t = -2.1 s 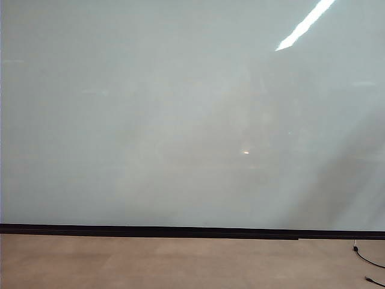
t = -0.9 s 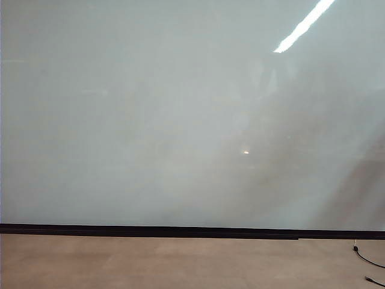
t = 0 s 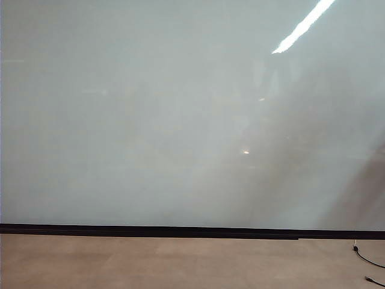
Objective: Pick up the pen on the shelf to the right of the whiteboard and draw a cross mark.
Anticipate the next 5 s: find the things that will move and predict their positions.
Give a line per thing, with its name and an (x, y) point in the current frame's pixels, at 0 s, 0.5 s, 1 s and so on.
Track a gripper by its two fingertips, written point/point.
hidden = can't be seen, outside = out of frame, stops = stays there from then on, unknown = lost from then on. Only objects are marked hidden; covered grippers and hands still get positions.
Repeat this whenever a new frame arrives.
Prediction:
black and white marker pen: hidden hidden hidden hidden hidden hidden hidden (343, 95) (311, 93) (283, 91) (287, 86)
robot's right gripper: outside outside outside outside outside outside outside (362, 80)/(366, 81) (314, 84)/(317, 87) (290, 85)/(292, 88) (295, 80)/(297, 83)

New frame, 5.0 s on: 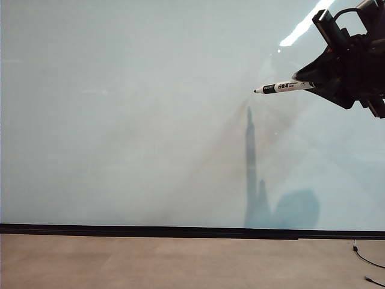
black and white marker pen: (288, 86) (281, 91) (283, 95) (286, 98) (294, 110) (297, 111) (292, 107) (294, 113) (302, 122) (288, 118) (276, 116)
robot's right gripper: (295, 80)/(297, 83) (288, 86)/(290, 89) (291, 87)/(293, 90) (293, 92)/(296, 95) (305, 109)/(308, 112) (305, 105)/(308, 108) (298, 99)/(301, 101) (304, 105)/(307, 108) (313, 110)/(317, 112) (304, 100)/(307, 102) (279, 100)/(282, 101)

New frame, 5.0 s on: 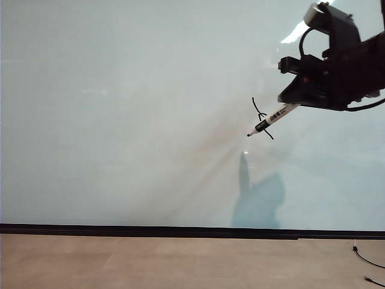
black and white marker pen: (276, 116) (270, 119) (268, 116) (275, 105) (282, 95) (292, 83) (301, 68) (328, 61) (361, 74) (381, 94) (382, 126)
robot's right gripper: (280, 100)/(283, 101) (271, 103)/(274, 104) (270, 100)/(273, 101) (274, 93)/(277, 93) (283, 75)/(286, 75) (293, 62)/(296, 62) (302, 46)/(305, 46) (329, 37)/(332, 37) (380, 41)/(384, 42) outside outside

